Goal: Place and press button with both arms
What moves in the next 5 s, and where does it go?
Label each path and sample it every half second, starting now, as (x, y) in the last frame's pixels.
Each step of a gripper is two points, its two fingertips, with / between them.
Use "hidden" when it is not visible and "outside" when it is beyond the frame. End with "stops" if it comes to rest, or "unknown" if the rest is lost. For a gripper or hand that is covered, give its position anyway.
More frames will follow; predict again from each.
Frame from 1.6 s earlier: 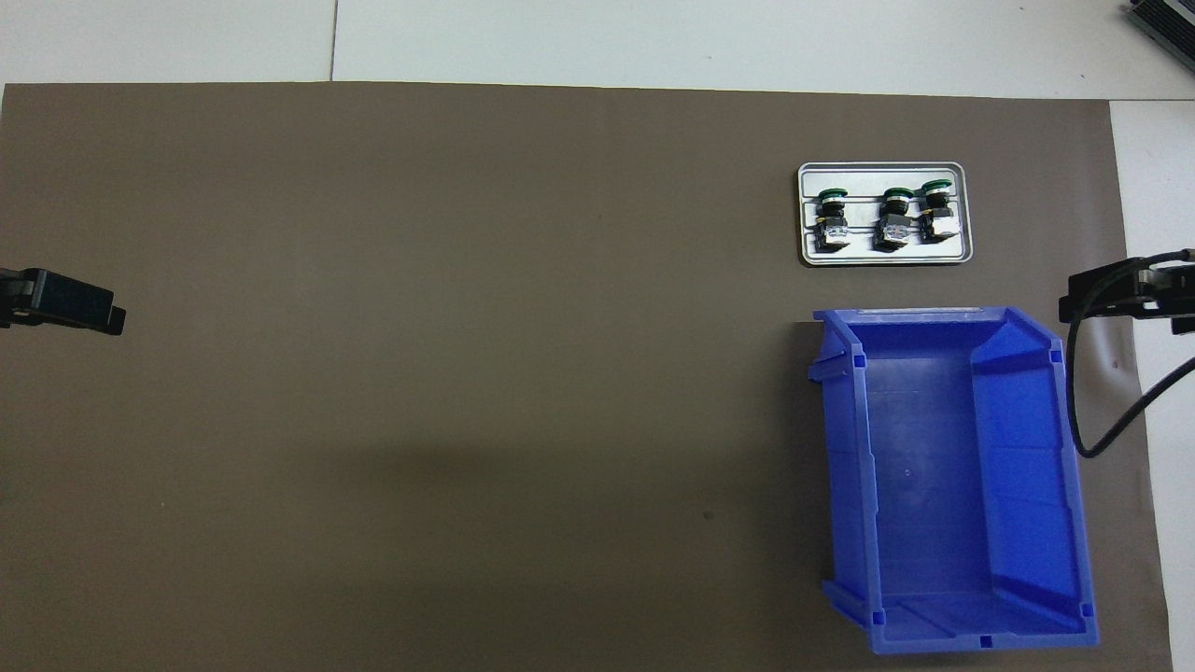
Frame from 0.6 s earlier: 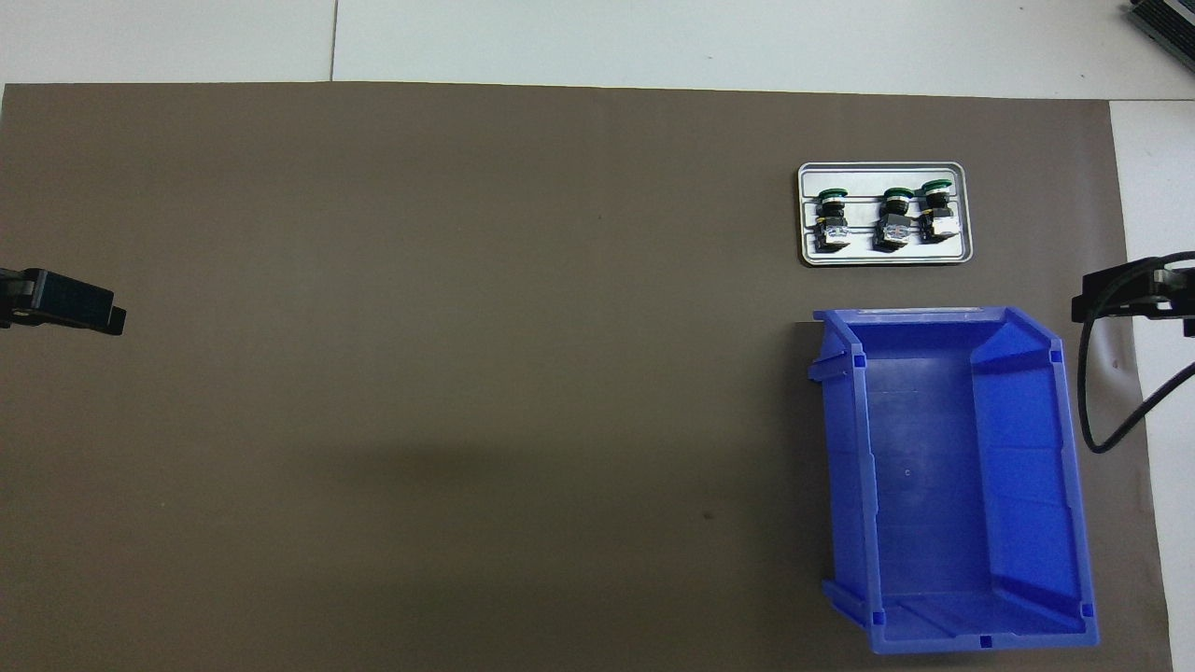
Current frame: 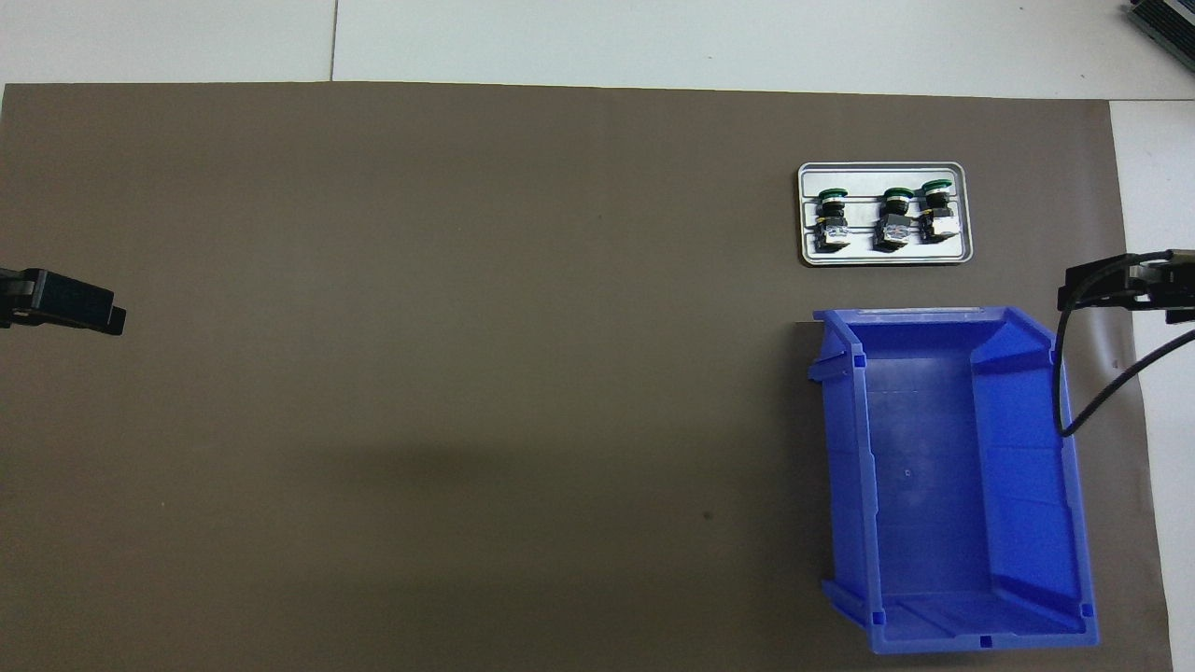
green push button: (894, 218) (894, 218) (894, 218) (894, 218) (894, 218) (896, 214) (900, 195) (860, 165) (715, 181) hidden hidden
robot's right gripper: (1169, 311)/(1067, 299) (1069, 226)/(983, 219) (972, 205)/(903, 198) (932, 222)/(868, 219) (924, 227)/(870, 225) (905, 236)/(878, 235) (917, 213)/(888, 212) (883, 190)/(850, 177) (679, 227)/(663, 197) (542, 318)/(541, 287) (531, 353)/(530, 325)

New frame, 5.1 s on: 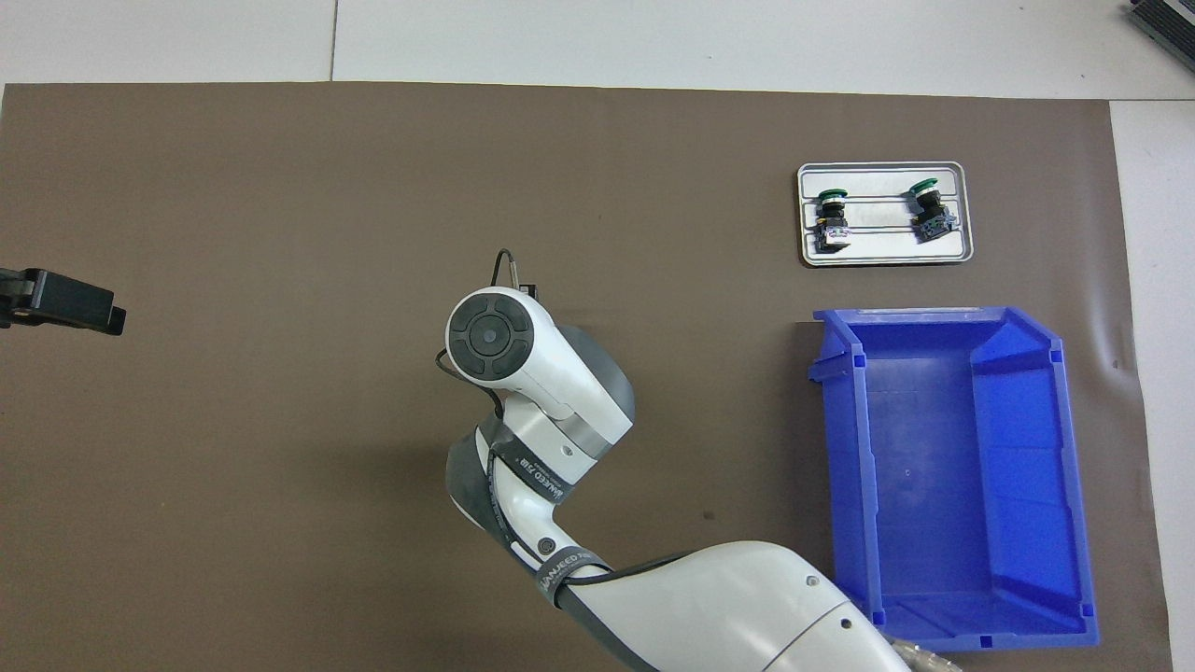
robot's left gripper: (109, 321)/(3, 315) (109, 321)/(3, 315) (110, 321)/(4, 315) (142, 316)/(40, 294) (229, 326)/(156, 260) (351, 348)/(324, 261) (488, 349)/(476, 272) (556, 364)/(547, 298) (578, 364)/(568, 303) (573, 367)/(564, 312) (573, 352)/(570, 329)
robot's right gripper: (533, 355)/(533, 327) (544, 366)/(536, 301) (703, 295)/(667, 225) (897, 249)/(831, 193) (1093, 252)/(1001, 221) (1160, 304)/(1059, 286) (1155, 306)/(1055, 288) (1159, 306)/(1059, 288) (1160, 306)/(1059, 288) (1160, 306)/(1059, 288) (1179, 308)/(1079, 291)

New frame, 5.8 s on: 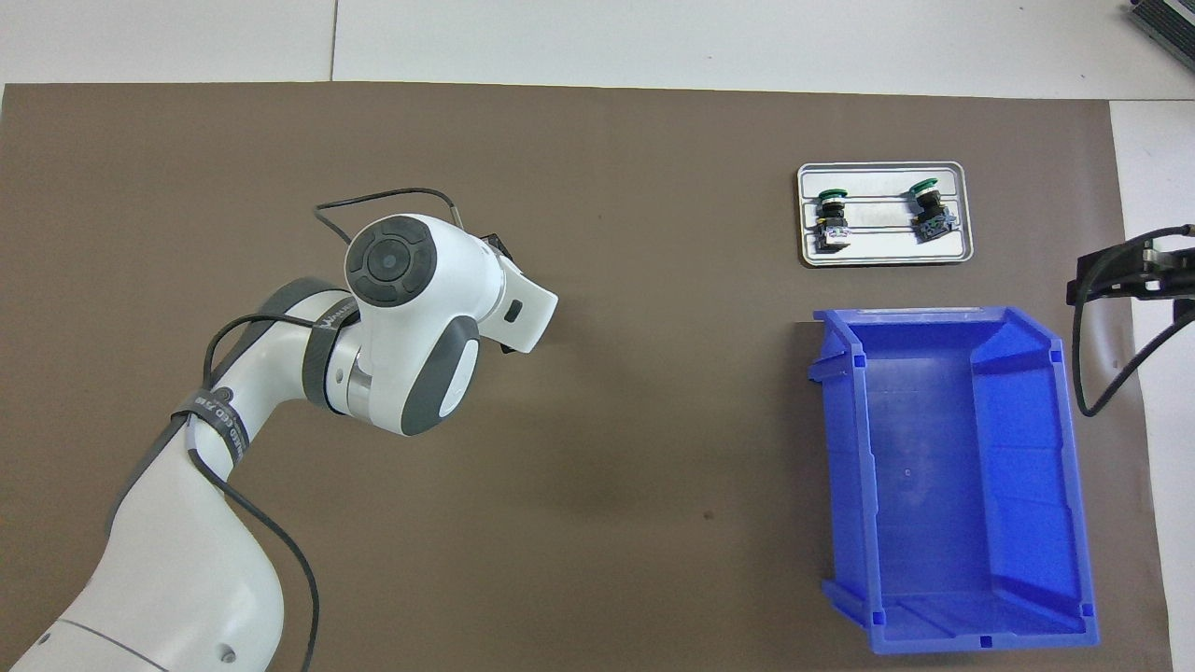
green push button: hidden (492, 301) (474, 306) (485, 328) (482, 345) (479, 361) (477, 368) stops
robot's left gripper: (525, 309)/(519, 286) (500, 311)/(494, 288) (482, 309)/(473, 287) (498, 332)/(490, 309) (499, 345)/(491, 322) (490, 366)/(483, 343) (489, 382)/(479, 350) (434, 403)/(422, 354) (377, 400)/(370, 351) (356, 379)/(350, 333) (397, 364)/(384, 332)

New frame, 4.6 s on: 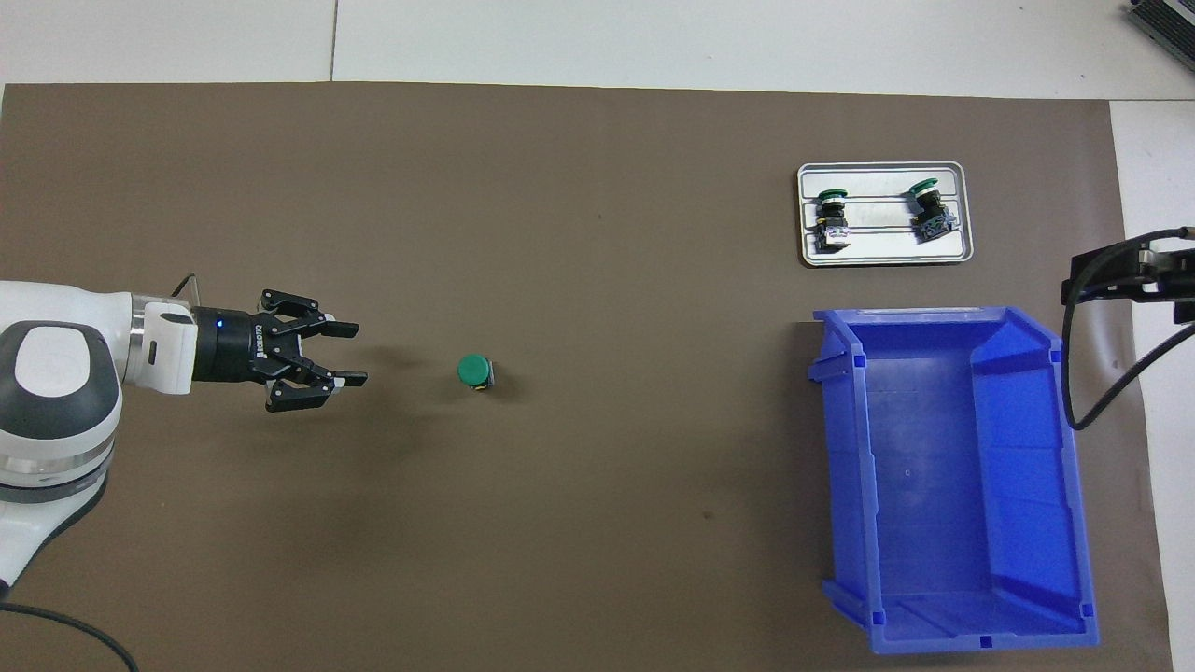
robot's left gripper: (361, 374)/(352, 329) (407, 363)/(394, 337) (451, 342)/(450, 341) (469, 356)/(468, 356) (477, 357)/(476, 356) (439, 349)/(439, 349) (335, 322)/(334, 322) (237, 294)/(217, 285) (200, 294)/(110, 266) (164, 293)/(63, 268) (137, 314)/(26, 302)
robot's right gripper: (1176, 311)/(1071, 294) (1177, 311)/(1071, 294) (1177, 312)/(1071, 295) (1185, 319)/(1080, 303) (1183, 320)/(1079, 303) (1184, 320)/(1079, 303) (1086, 295)/(984, 285) (753, 306)/(664, 291) (562, 329)/(485, 313) (506, 330)/(436, 321) (512, 352)/(445, 347)

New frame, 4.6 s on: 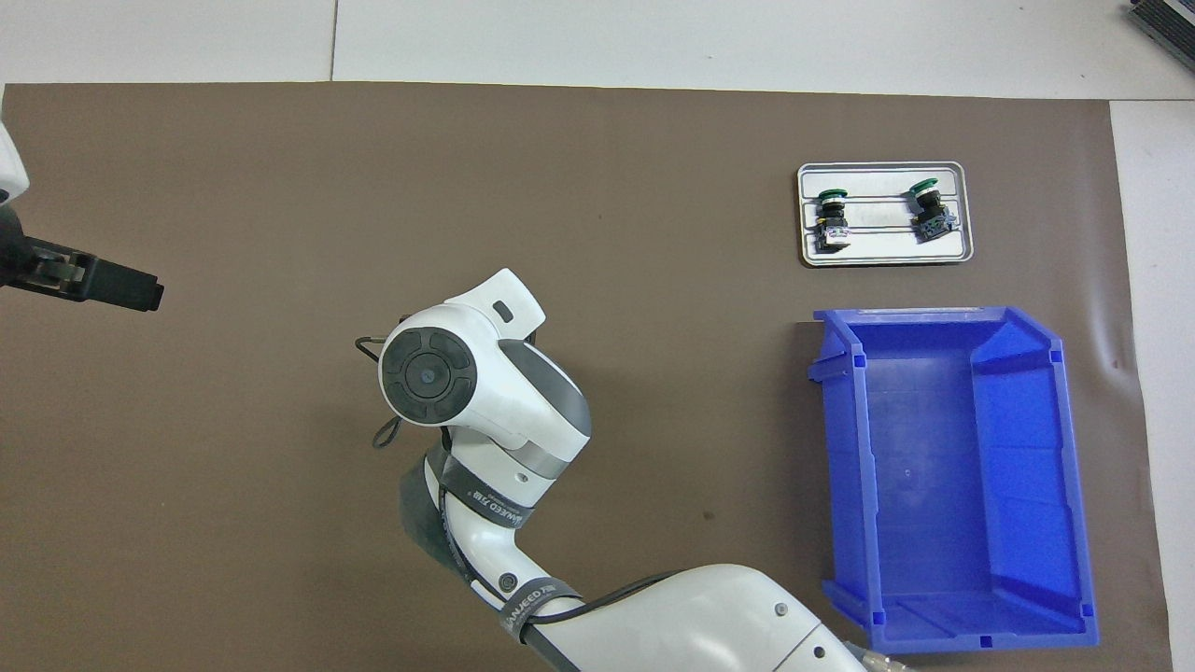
green push button: hidden hidden hidden hidden hidden hidden hidden (950, 405) (943, 419) (938, 428) (937, 429)
robot's left gripper: (150, 295)/(44, 271) (138, 314)/(26, 303) stops
robot's right gripper: (509, 331)/(439, 323) (512, 360)/(445, 356) (509, 362)/(447, 361) (493, 362)/(466, 362) (493, 348)/(467, 347) (673, 271)/(641, 268) (930, 294)/(897, 297) (955, 376)/(928, 378) (939, 412)/(915, 414) (949, 413)/(903, 414) (1032, 360)/(955, 361)

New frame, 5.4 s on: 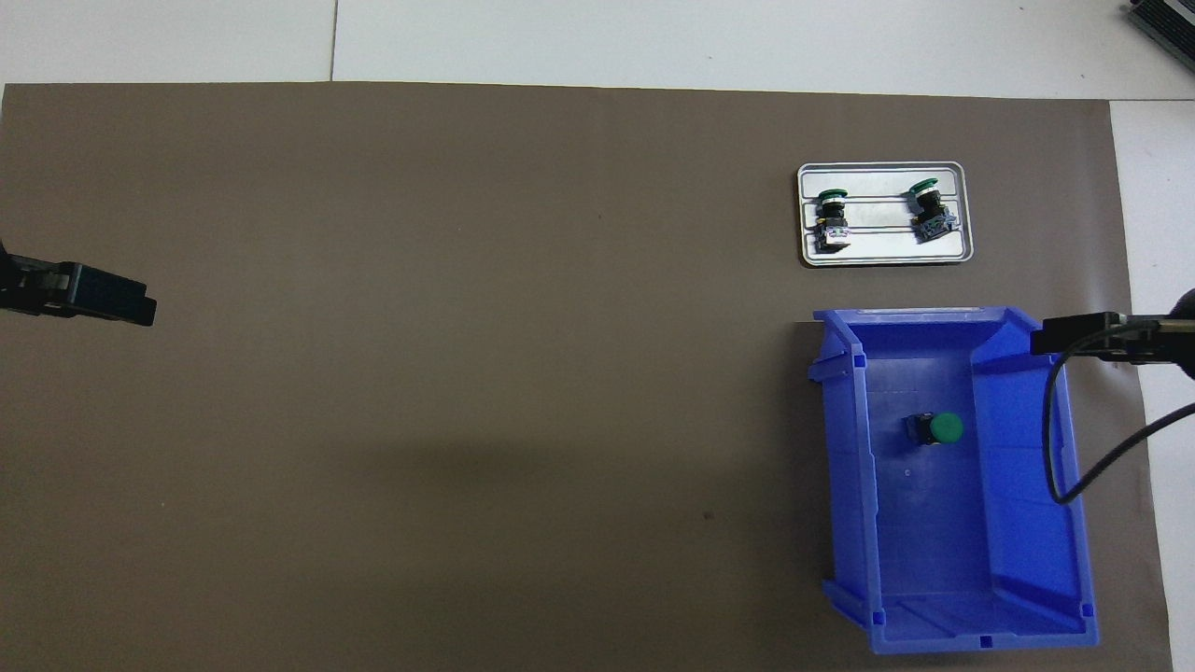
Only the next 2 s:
robot's right gripper: (1132, 351)/(1038, 343) (1184, 302)/(1080, 292) (1191, 303)/(1082, 296) (1190, 312)/(1080, 308) outside/(1085, 307)

